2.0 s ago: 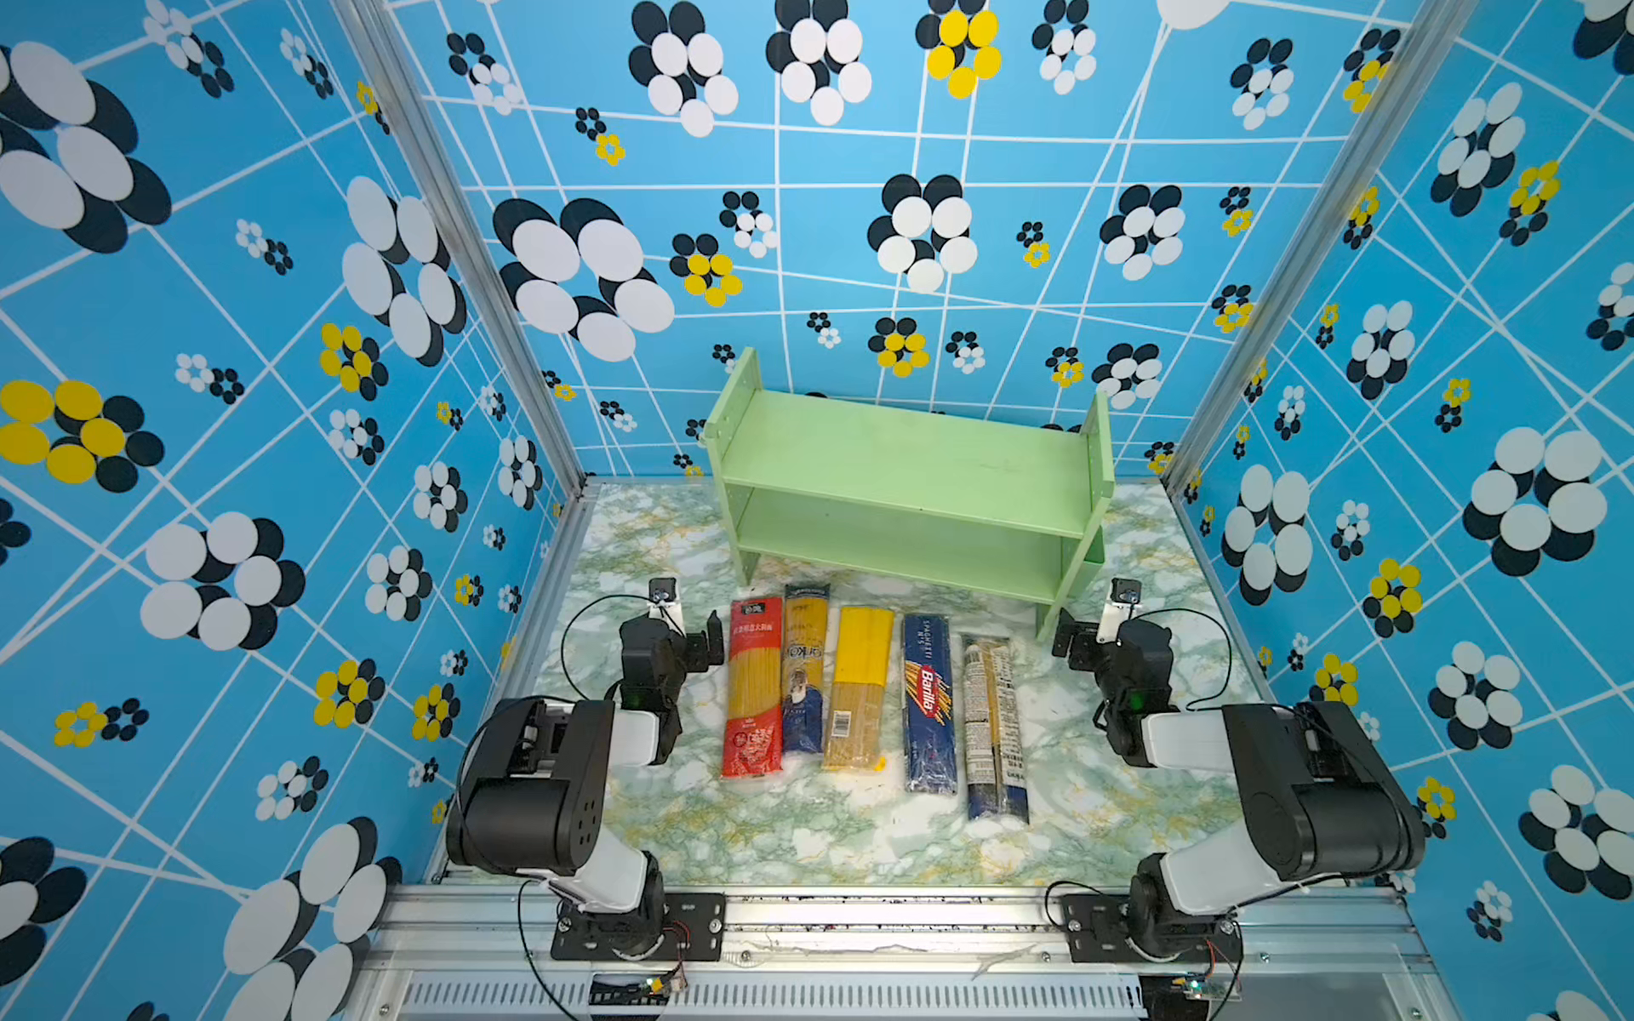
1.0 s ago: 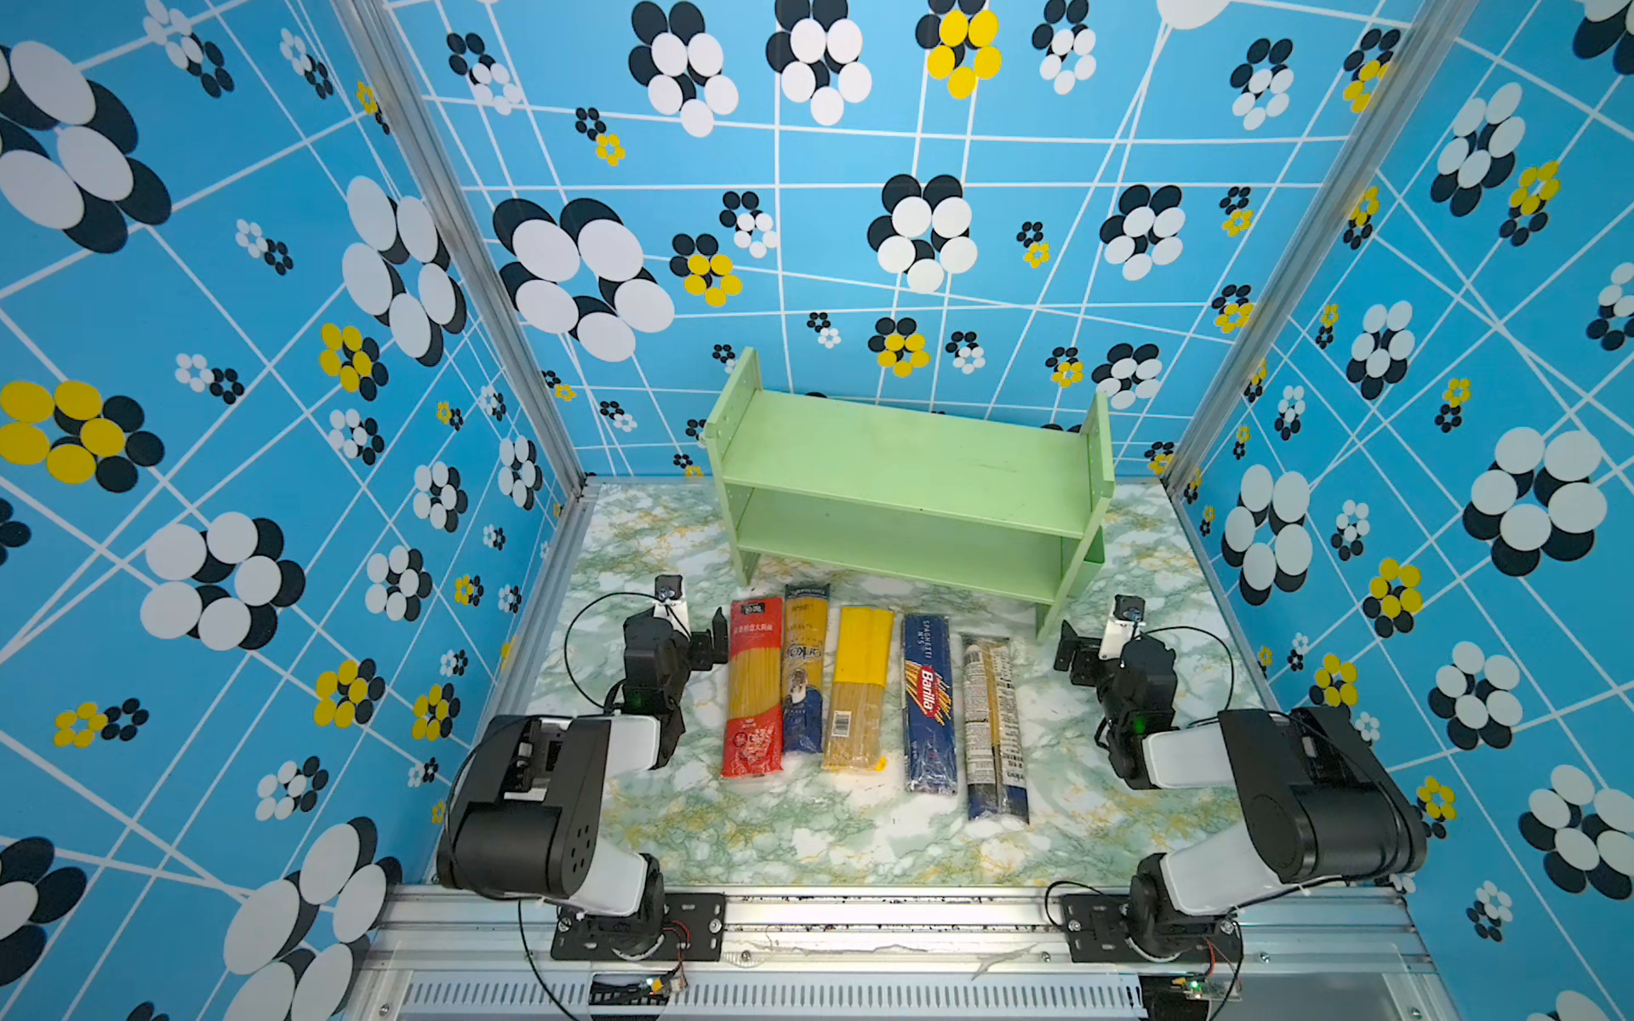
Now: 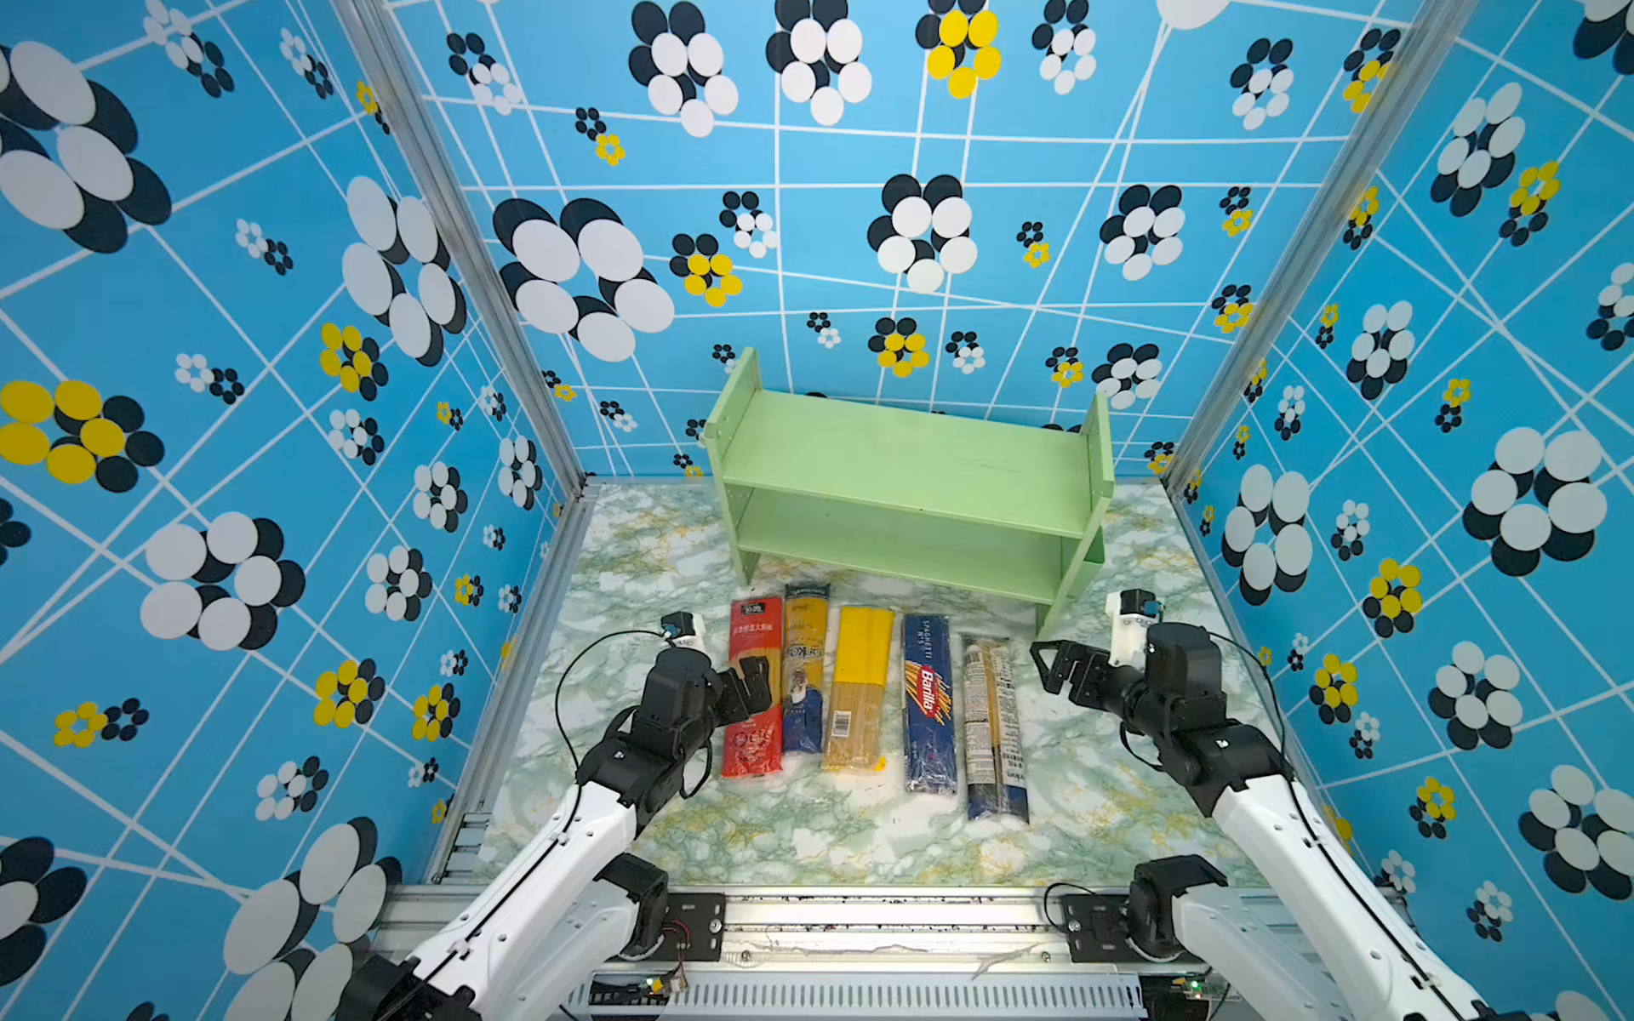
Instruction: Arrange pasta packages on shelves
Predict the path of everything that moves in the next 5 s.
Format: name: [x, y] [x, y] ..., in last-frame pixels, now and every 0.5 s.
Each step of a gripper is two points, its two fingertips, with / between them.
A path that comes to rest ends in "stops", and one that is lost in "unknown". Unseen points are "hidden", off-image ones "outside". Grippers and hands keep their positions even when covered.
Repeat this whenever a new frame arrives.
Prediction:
red spaghetti package: [753, 687] [753, 687] [753, 687] [753, 687] [751, 687] [751, 687] [751, 687] [744, 682] [745, 683] [745, 674] [760, 636]
robot's left gripper: [709, 675]/[766, 661] [725, 710]/[782, 695] [729, 730]/[787, 716] [719, 734]/[779, 720] [711, 736]/[771, 723] [714, 735]/[771, 723] [721, 728]/[766, 718] [739, 718]/[758, 714] [743, 722]/[759, 719] [739, 709]/[755, 706] [755, 685]/[770, 684]
robot's right gripper: [1033, 648]/[1086, 660] [972, 673]/[1025, 674] [942, 669]/[996, 666] [938, 666]/[992, 662] [937, 665]/[991, 661] [935, 663]/[989, 659] [933, 662]/[986, 658] [933, 662]/[985, 658] [933, 655]/[985, 650] [935, 660]/[987, 654] [933, 669]/[986, 663]

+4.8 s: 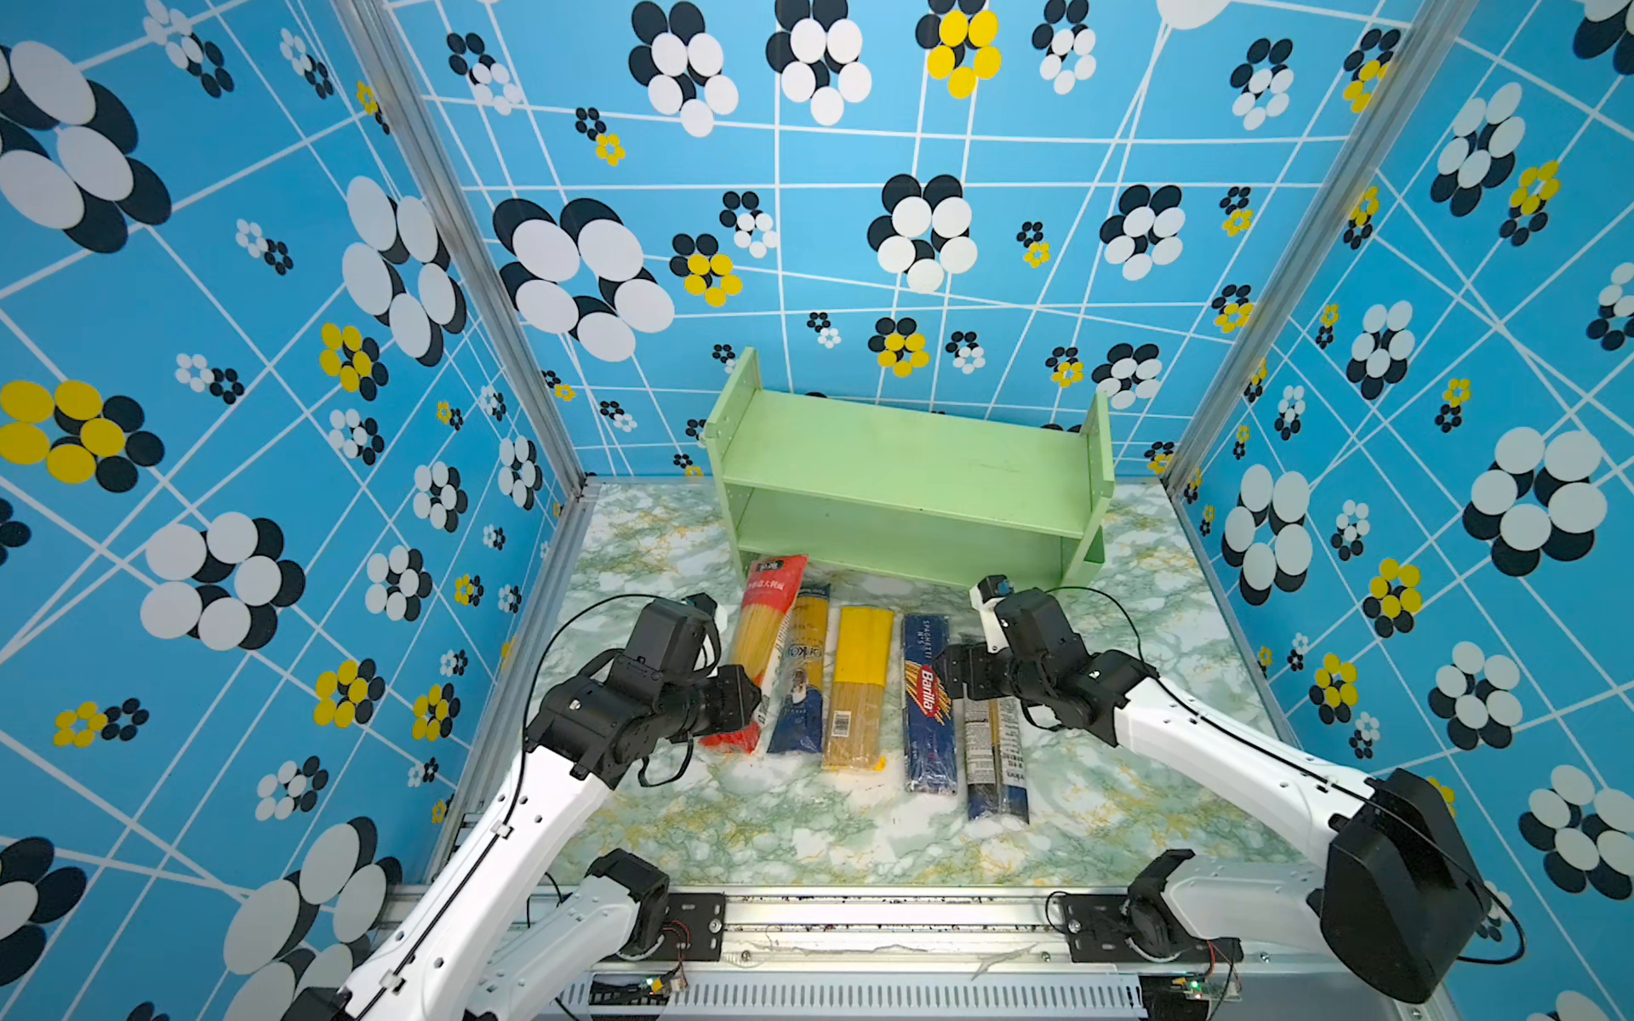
red spaghetti package: [751, 653] [771, 615] [797, 500] [808, 416] [809, 412] [812, 424] [812, 424] [812, 427] stops
robot's left gripper: [748, 694]/[764, 691] [757, 683]/[772, 682] [794, 554]/[810, 555] [793, 451]/[810, 451] [791, 448]/[808, 449] [796, 456]/[812, 458] [796, 456]/[812, 457] [795, 449]/[816, 449] [798, 448]/[810, 447] [794, 448]/[807, 447] [777, 450]/[811, 447]

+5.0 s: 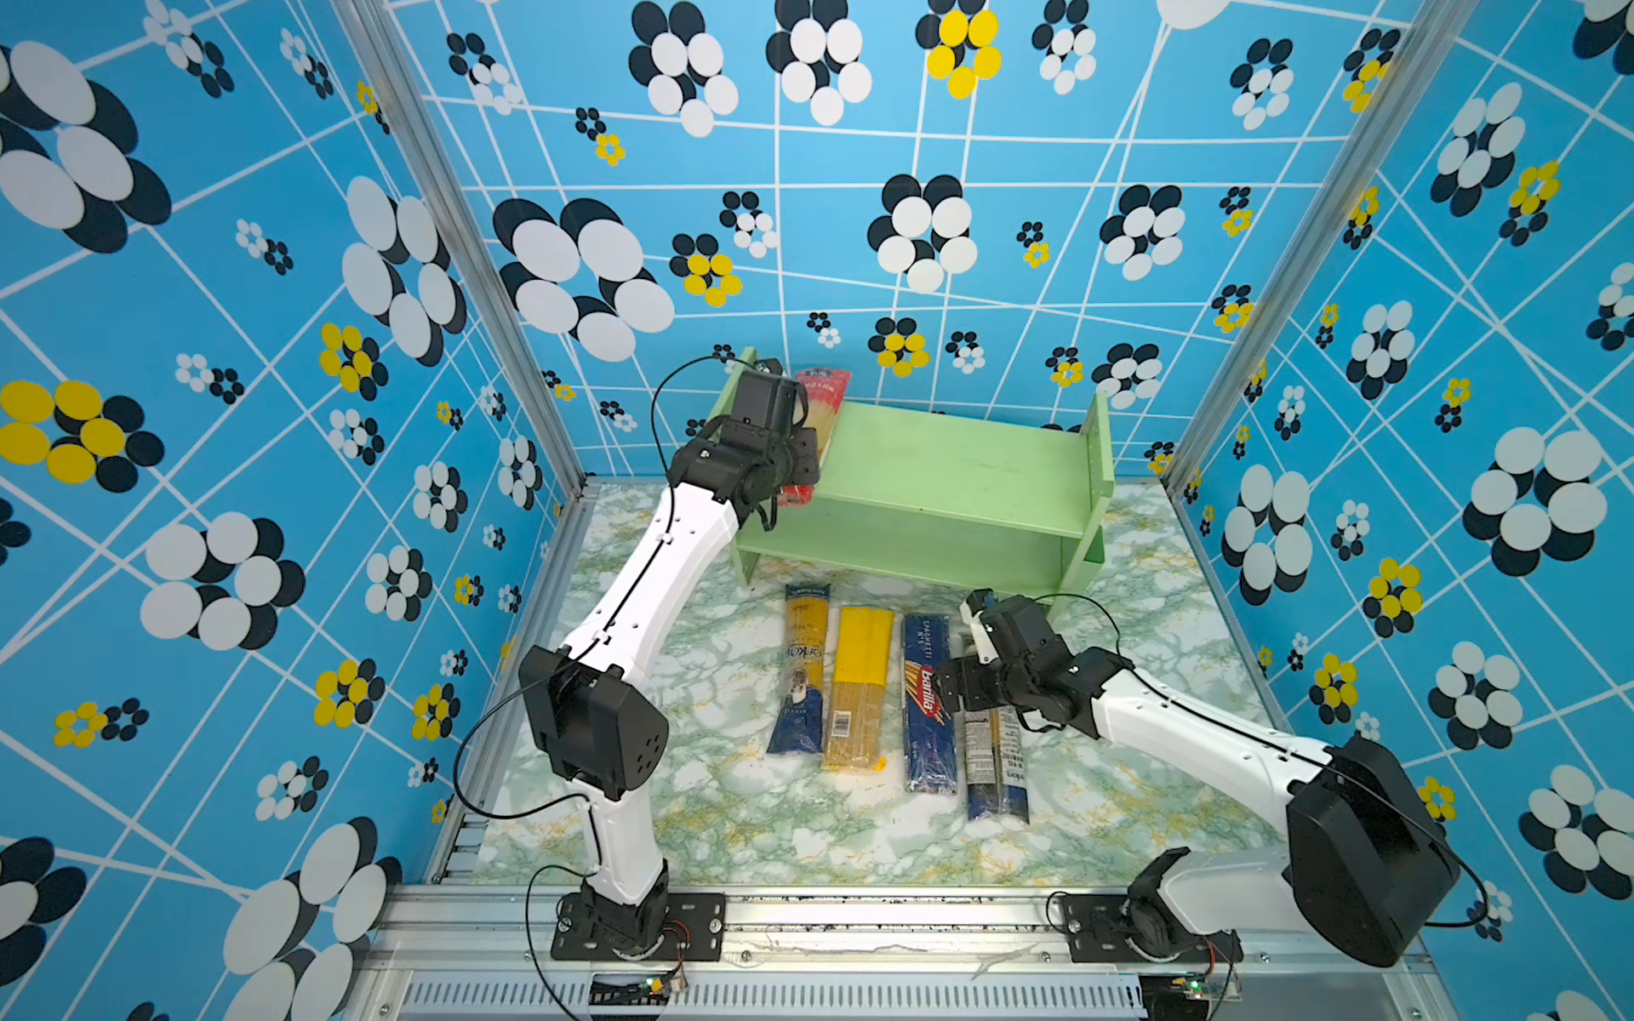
robot's left gripper: [776, 449]/[811, 447] [751, 421]/[800, 419] [747, 572]/[795, 575] [750, 680]/[800, 677] [762, 696]/[818, 692] [766, 693]/[825, 689] [767, 706]/[827, 705] [762, 711]/[819, 711] [773, 712]/[817, 713] stops

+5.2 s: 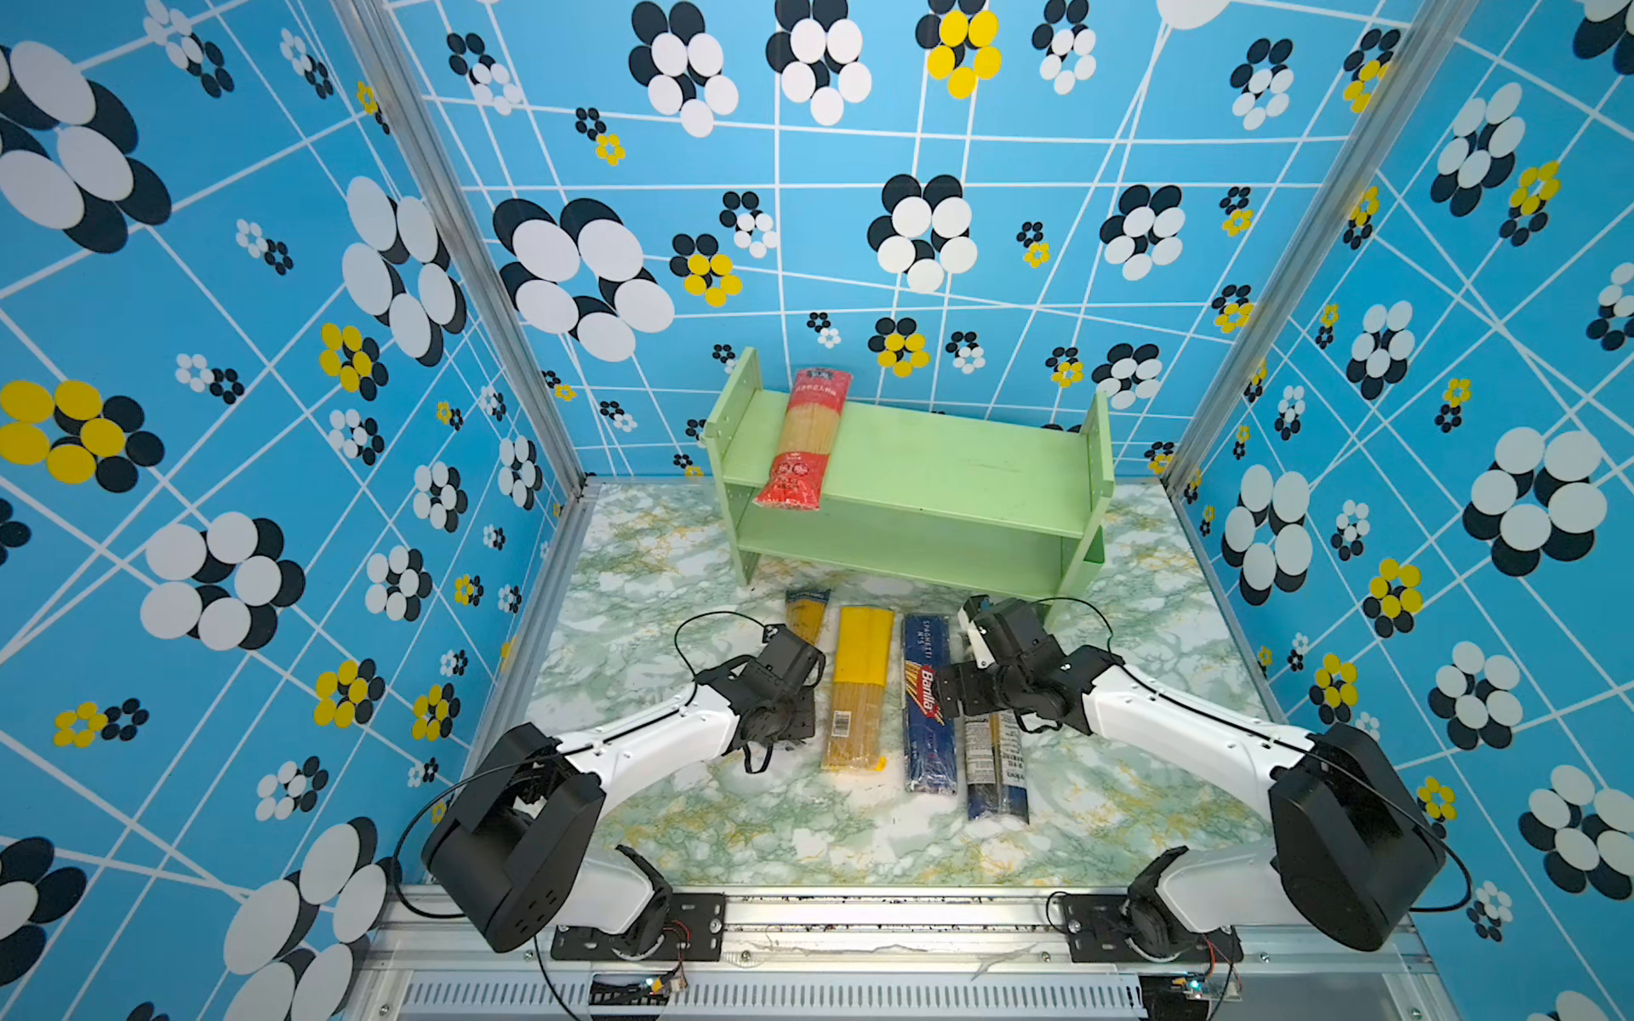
navy and yellow spaghetti package: [797, 669] [802, 674] [817, 664] [833, 638] [850, 572] [886, 444] [904, 375] [913, 385] [904, 403] [899, 417] [916, 430]
robot's left gripper: [786, 711]/[804, 710] [788, 714]/[806, 713] [800, 705]/[818, 704] [813, 695]/[829, 694] [829, 636]/[841, 634] [868, 518]/[879, 515] [892, 446]/[903, 440] [905, 441]/[916, 434] [891, 455]/[905, 448] [888, 463]/[905, 459] [902, 477]/[920, 476]

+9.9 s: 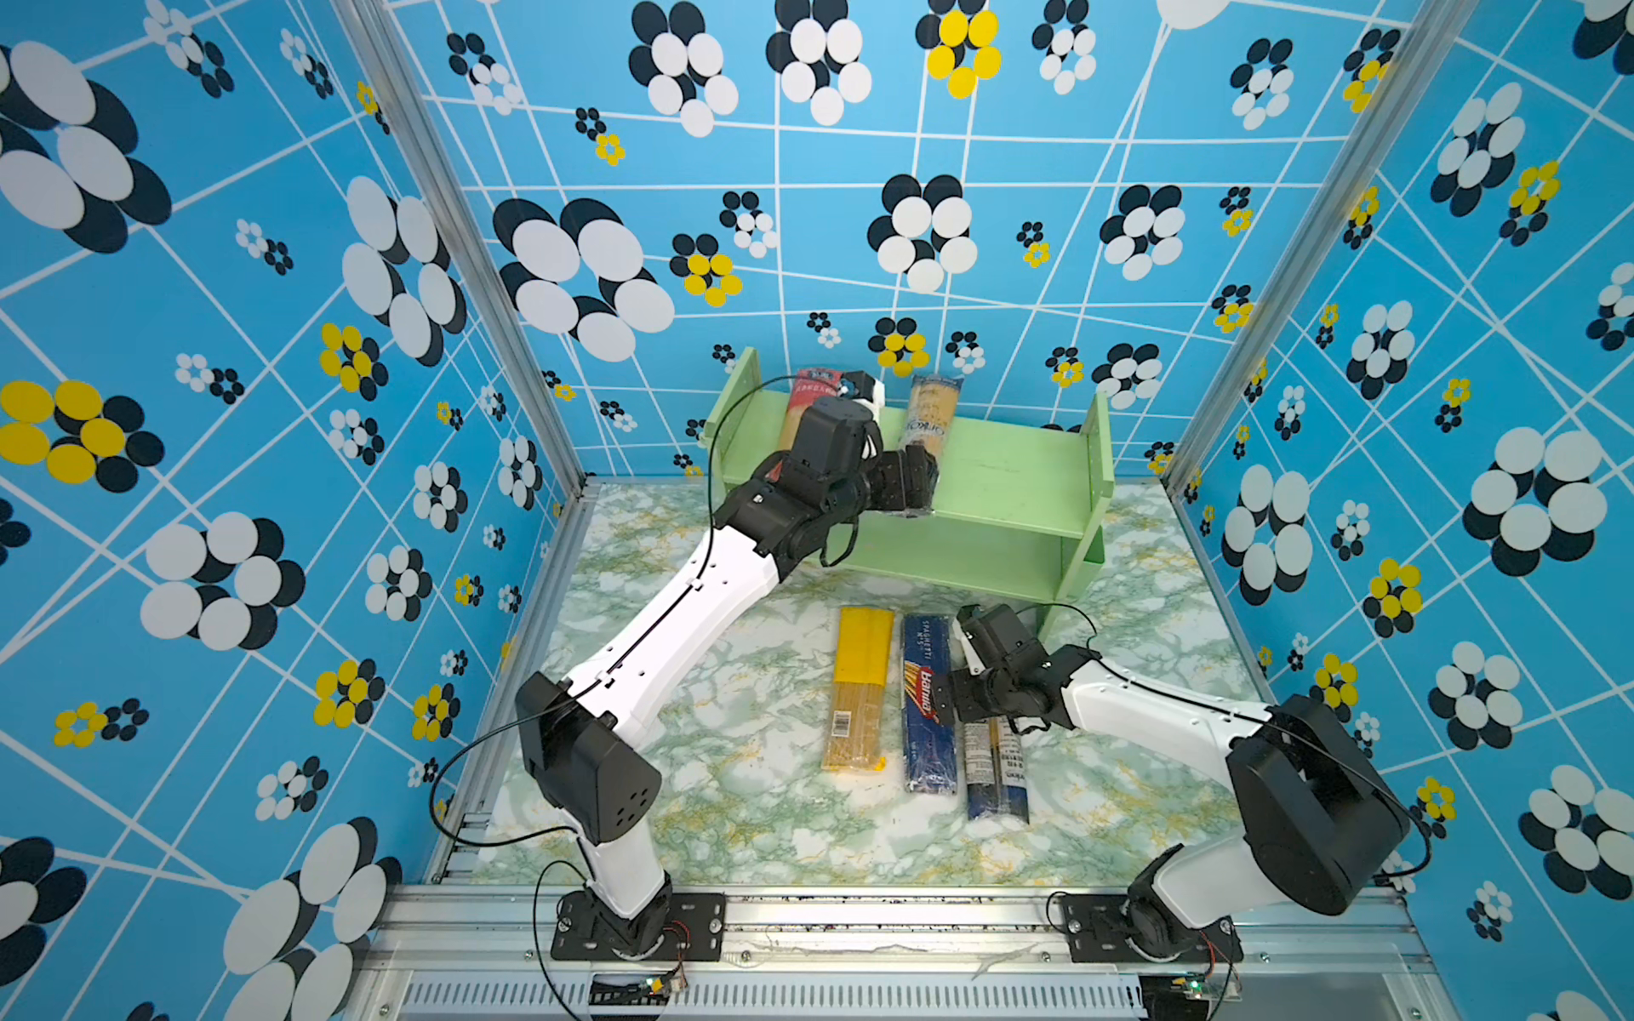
robot's left gripper: [878, 461]/[934, 461] [856, 520]/[918, 528] [822, 649]/[882, 657] [812, 705]/[874, 711] [823, 726]/[885, 732] stops

